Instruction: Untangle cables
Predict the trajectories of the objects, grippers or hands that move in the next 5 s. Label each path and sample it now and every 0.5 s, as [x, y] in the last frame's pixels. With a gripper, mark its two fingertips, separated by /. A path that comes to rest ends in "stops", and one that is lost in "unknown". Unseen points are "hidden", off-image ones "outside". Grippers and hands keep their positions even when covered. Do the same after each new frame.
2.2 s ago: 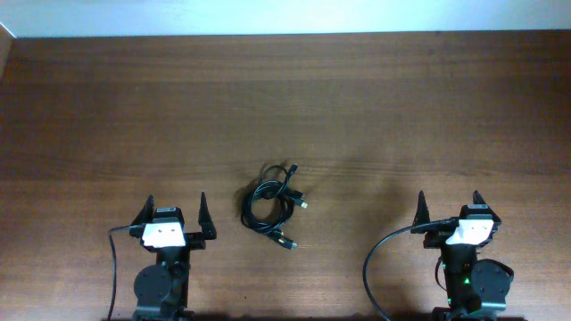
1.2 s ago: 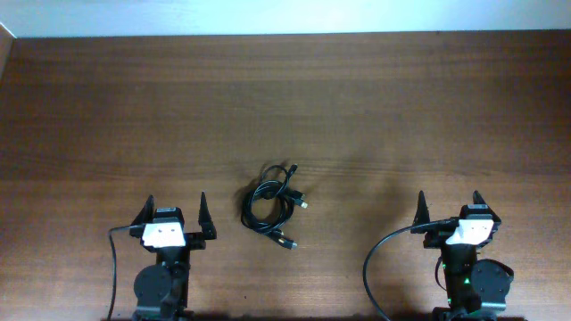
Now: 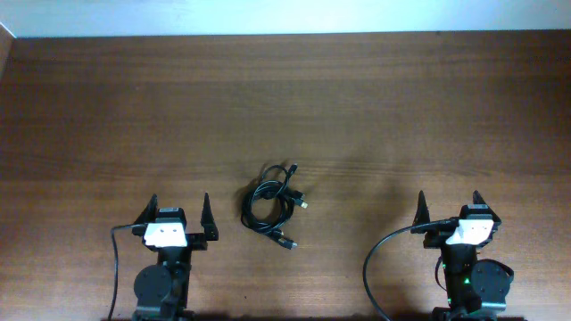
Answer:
tangled black cable bundle: [271, 205] [271, 205] [271, 205] [271, 205] [271, 205] [270, 206] [265, 208] [263, 201] [281, 220] [299, 240] [308, 256]
robot's left gripper: [158, 194]/[206, 193] [162, 196]/[209, 196] [198, 196]/[238, 199] [211, 206]/[251, 209] [210, 209]/[250, 209] [218, 202]/[258, 199] [228, 210]/[248, 211] [241, 202]/[242, 202] [264, 189]/[265, 189] [295, 217]/[296, 218] [301, 223]/[301, 224]
robot's right gripper: [421, 192]/[471, 192] [421, 192]/[471, 192] [422, 192]/[471, 192] [422, 192]/[471, 192] [422, 192]/[471, 192] [422, 192]/[471, 192] [422, 192]/[471, 192] [422, 192]/[471, 192] [422, 192]/[471, 192] [417, 223]/[462, 220] [377, 267]/[397, 240]

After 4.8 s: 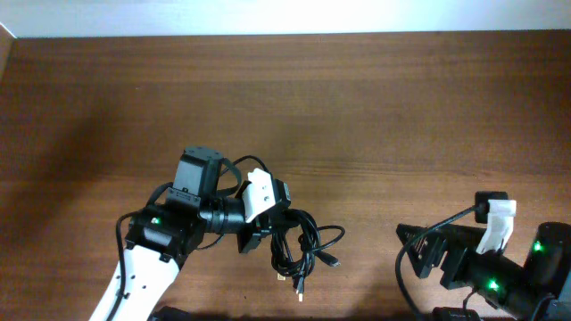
tangled black cable bundle: [299, 245] [323, 272] [337, 236] [327, 232] [327, 230] [331, 231] [337, 232] [344, 221] [345, 223] [348, 244] [347, 242]
robot's left gripper: [298, 220]/[298, 221] [330, 244]/[330, 245] [339, 208]/[339, 210] [323, 199]/[323, 200] [322, 209]/[323, 210] [319, 213]/[319, 214] [315, 212]/[315, 213] [326, 188]/[327, 189] [312, 207]/[313, 208] [338, 209]/[339, 211] [331, 216]/[332, 217]
robot's right gripper: [400, 228]/[438, 227] [374, 305]/[386, 259] [380, 236]/[399, 207] [349, 270]/[353, 232] [351, 232]/[351, 231] [367, 192]/[367, 192] [376, 190]/[391, 187] [356, 226]/[392, 206] [359, 224]/[396, 204] [356, 231]/[391, 208] [353, 236]/[384, 205]

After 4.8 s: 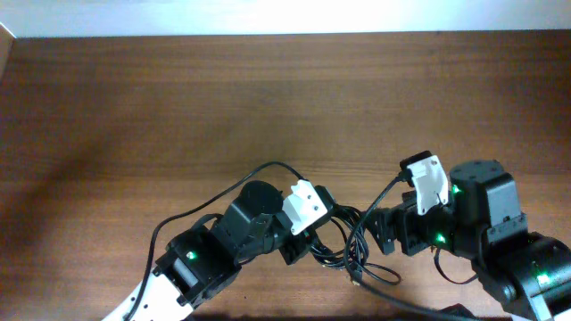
tangled black cable bundle: [346, 243] [348, 240] [354, 241] [359, 236] [344, 246] [339, 246] [341, 232] [343, 219] [344, 214] [344, 214] [347, 219]
robot's left gripper: [327, 216]/[328, 217] [321, 216]/[322, 217] [342, 211]/[342, 212] [281, 182]/[317, 219] [271, 193]/[308, 226] [281, 217]/[308, 244] [269, 218]/[269, 218] [253, 234]/[276, 198] [257, 240]/[288, 206] [233, 237]/[278, 228] [293, 199]/[330, 208]
robot's right gripper: [362, 216]/[401, 198] [351, 237]/[379, 205] [364, 229]/[364, 228] [371, 221]/[372, 221] [355, 239]/[355, 239] [347, 235]/[347, 234] [358, 208]/[358, 207] [361, 206]/[361, 206] stops

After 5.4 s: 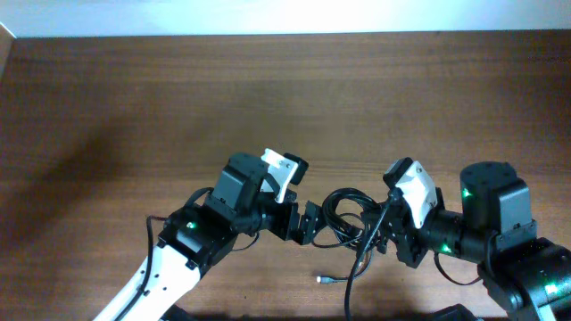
tangled black cable bundle: [352, 225] [351, 229] [348, 228] [342, 234] [336, 224] [330, 211] [342, 234] [335, 218] [337, 216] [359, 252] [343, 254]
robot's left gripper: [299, 198]/[333, 218] [288, 196]/[320, 234] [287, 194]/[319, 237] [311, 198]/[327, 221] [318, 215]/[324, 226] [308, 198]/[308, 199] [323, 225]/[323, 225] [311, 188]/[311, 188] [299, 170]/[299, 170] [269, 181]/[312, 195] [308, 211]/[327, 254]
robot's right gripper: [364, 212]/[364, 212] [365, 211]/[365, 211] [362, 213]/[363, 213] [356, 220]/[357, 220] [359, 220]/[360, 220] [350, 239]/[363, 214] [346, 241]/[366, 203] [362, 232]/[362, 232] [364, 239]/[364, 239] [364, 239]/[364, 239] [349, 253]/[349, 253]

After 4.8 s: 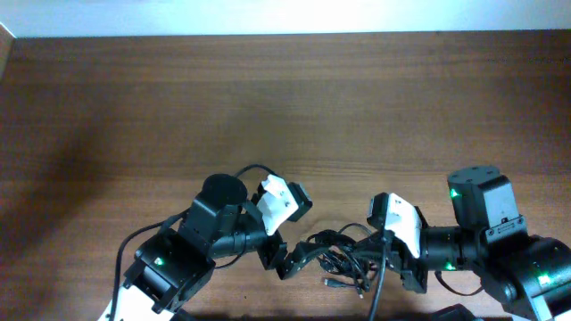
tangled black cable bundle: [344, 255] [340, 252] [328, 219] [331, 216] [333, 225] [351, 248] [332, 217] [332, 194] [337, 192] [331, 210] [332, 239]
robot's left gripper: [302, 202]/[327, 247] [318, 238]/[318, 238] [312, 197]/[312, 197] [328, 193]/[328, 193] [327, 209]/[327, 209] [339, 232]/[339, 232] [318, 196]/[318, 196] [318, 167]/[318, 167] [283, 188]/[312, 200] [269, 172]/[308, 210] [276, 168]/[316, 206]
robot's right gripper: [353, 251]/[353, 250] [347, 249]/[347, 249] [356, 249]/[356, 248] [345, 251]/[356, 223] [343, 206]/[369, 186] [365, 180]/[403, 173] [362, 198]/[402, 190] [344, 211]/[369, 206] [364, 198]/[364, 198] [358, 225]/[358, 224] [351, 242]/[353, 234]

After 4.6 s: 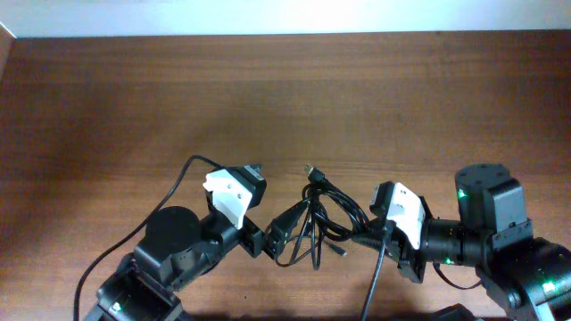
tangled black cable bundle: [327, 214] [334, 249] [341, 283] [339, 284] [336, 272] [317, 214] [309, 172] [311, 174] [306, 178] [311, 178] [335, 179]
robot's left gripper: [262, 167]/[305, 204] [276, 180]/[314, 213] [304, 257]/[324, 294] [306, 244]/[328, 278] [307, 234]/[323, 260] [278, 209]/[279, 210] [278, 154]/[279, 154] [305, 168]/[306, 168] [306, 189]/[307, 189] [274, 167]/[275, 167] [302, 172]/[303, 172]
robot's right gripper: [353, 235]/[354, 233] [350, 241]/[363, 215] [364, 201]/[409, 193] [365, 200]/[410, 194] [365, 200]/[410, 194] [374, 199]/[402, 195] [333, 204]/[351, 186] [322, 200]/[337, 181] [353, 196]/[378, 192] [350, 220]/[385, 199] [351, 210]/[386, 192]

